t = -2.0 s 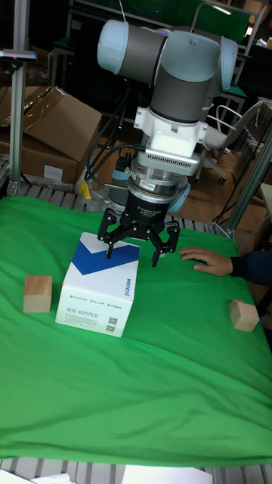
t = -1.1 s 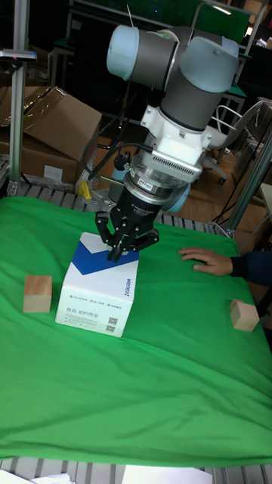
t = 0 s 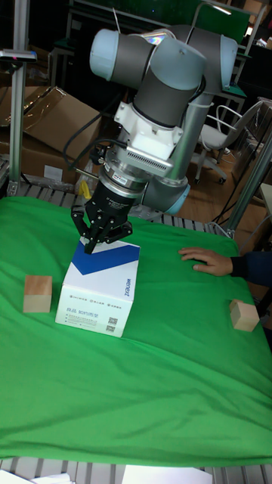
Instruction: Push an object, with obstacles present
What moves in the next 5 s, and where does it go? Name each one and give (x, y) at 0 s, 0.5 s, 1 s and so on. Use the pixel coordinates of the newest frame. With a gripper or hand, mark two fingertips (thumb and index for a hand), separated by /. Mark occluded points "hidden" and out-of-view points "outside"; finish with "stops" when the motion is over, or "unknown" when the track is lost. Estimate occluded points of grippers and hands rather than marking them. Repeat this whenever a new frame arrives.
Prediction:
black two-finger gripper: (86, 253)/(90, 254) (90, 252)/(93, 253) (89, 251)/(92, 251) (73, 244)/(76, 245) (49, 250)/(53, 250) (34, 259)/(38, 259) (36, 268)/(41, 268) (38, 274)/(49, 271) (37, 274)/(53, 271) (35, 273)/(56, 271) (32, 272)/(59, 270)

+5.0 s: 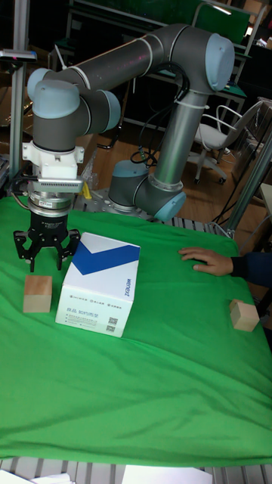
large wooden cube: (38, 294) (38, 294) (38, 296) (39, 299) (39, 300) (39, 300) (39, 300) (39, 300) (39, 302) (40, 305) (40, 309)
white and blue cardboard box: (99, 285) (99, 285) (100, 285) (100, 286) (100, 286) (100, 286) (100, 286) (100, 286) (101, 286) (103, 287) (105, 288)
black two-finger gripper: (32, 272)/(59, 270) (32, 275)/(58, 273) (30, 278)/(57, 276) (29, 281)/(56, 278) (28, 282)/(55, 278) (28, 281)/(54, 277) (27, 282)/(54, 278) (27, 283)/(54, 280) (26, 285)/(54, 283) (26, 291)/(54, 288) (26, 296)/(53, 294)
human hand on the left: (193, 268)/(182, 259) (193, 268)/(182, 259) (193, 268)/(182, 259) (193, 268)/(182, 259) (193, 268)/(182, 259) (193, 268)/(182, 259) (193, 268)/(182, 259) (193, 268)/(182, 259) (191, 269)/(180, 260) (186, 271)/(174, 264) (180, 274)/(169, 267)

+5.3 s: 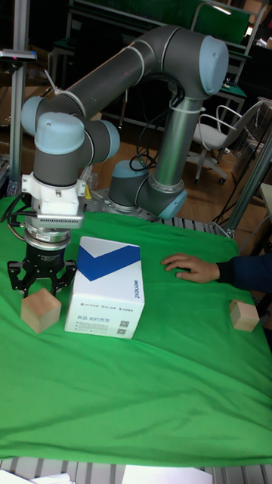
large wooden cube: (41, 311) (43, 317) (44, 323) (50, 331) (61, 341) (72, 352) (81, 358) (89, 362) (91, 363) stops
white and blue cardboard box: (106, 288) (108, 289) (110, 290) (112, 291) (115, 293) (117, 294) (117, 294) (113, 292) (112, 291) stops
black two-finger gripper: (26, 299)/(53, 297) (27, 306)/(55, 303) (29, 312)/(57, 308) (35, 319)/(62, 316) (46, 329)/(73, 325) (57, 339)/(84, 335) (66, 344)/(93, 340) (75, 346)/(103, 342) (71, 343)/(98, 338) (65, 339)/(89, 334) (58, 336)/(80, 330)
human hand on the left: (177, 275)/(166, 269) (177, 275)/(166, 269) (177, 275)/(166, 269) (178, 282)/(165, 276) (180, 300)/(164, 292) (182, 317)/(163, 309) (179, 321)/(160, 312) (174, 315)/(156, 306) (174, 308)/(159, 301) (176, 301)/(163, 296) (177, 295)/(167, 292)

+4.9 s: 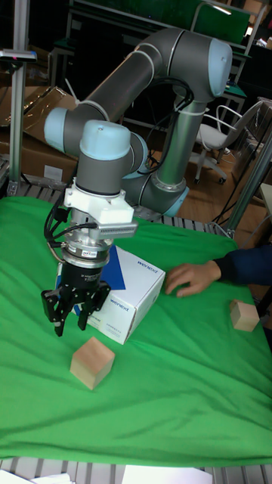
large wooden cube: (92, 363) (92, 363) (92, 363) (98, 367) (105, 371) (119, 376) (133, 380) (143, 383) (148, 385) stops
white and blue cardboard box: (110, 289) (110, 289) (110, 289) (109, 289) (107, 289) (107, 288) (107, 286) (108, 286) (110, 286) (115, 287) (118, 289)
black two-finger gripper: (59, 336)/(82, 330) (54, 337)/(74, 329) (49, 337)/(66, 329) (60, 356)/(76, 344) (72, 374)/(85, 359) (89, 384)/(101, 368) (105, 384)/(116, 368) (116, 380)/(127, 365) (119, 378)/(133, 365) (111, 379)/(129, 370) (107, 379)/(129, 373)
human hand on the left: (177, 295)/(167, 293) (176, 294)/(167, 292) (176, 293)/(167, 291) (175, 302)/(162, 294) (174, 310)/(157, 297) (159, 286)/(145, 271) (148, 266)/(137, 252) (144, 262)/(135, 250) (142, 260)/(133, 249) outside outside
human hand on the right: outside outside outside outside outside outside outside outside (202, 279)/(190, 283) (213, 311)/(206, 317) (226, 333)/(222, 341)

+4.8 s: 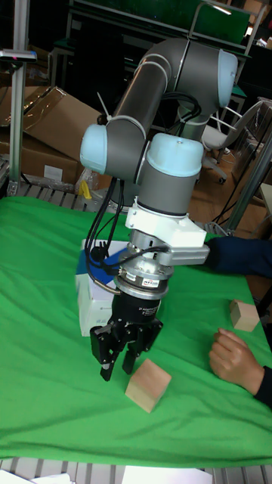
large wooden cube: (148, 385) (148, 385) (148, 385) (148, 385) (148, 385) (148, 385) (148, 385) (148, 385) (148, 385) (151, 381) (155, 376)
black two-finger gripper: (106, 380)/(128, 373) (110, 376)/(130, 372) (113, 372)/(133, 371) (115, 374)/(135, 375) (117, 384)/(138, 385) (122, 407)/(145, 408) (129, 413)/(152, 415) (135, 412)/(158, 415) (139, 408)/(161, 412) (144, 402)/(166, 406) (150, 395)/(170, 401)
human hand on the right: (220, 329)/(215, 337) (235, 339)/(232, 346) (251, 349)/(248, 356) (259, 354)/(256, 361) (262, 356)/(258, 362) (263, 357)/(259, 363) stops

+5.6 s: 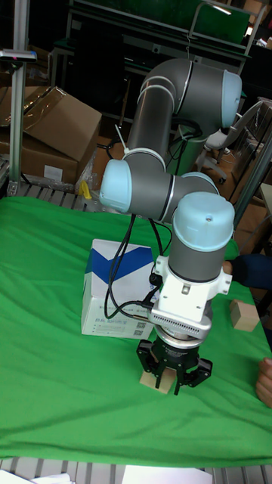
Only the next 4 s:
large wooden cube: (160, 370) (161, 368) (162, 367) (163, 366) (163, 364) (168, 358) (172, 351) (175, 347) (177, 344)
black two-finger gripper: (157, 388)/(176, 394) (152, 389)/(170, 395) (146, 390)/(165, 396) (144, 389)/(163, 395) (150, 381)/(168, 387) (156, 374)/(173, 379) (162, 367)/(177, 372) (166, 360)/(181, 366) (168, 356)/(183, 362)
human hand on the right: (264, 359)/(260, 365) (261, 367)/(253, 373) (257, 375)/(246, 381) (253, 382)/(238, 390) (241, 396)/(224, 413) (238, 399)/(221, 418) stops

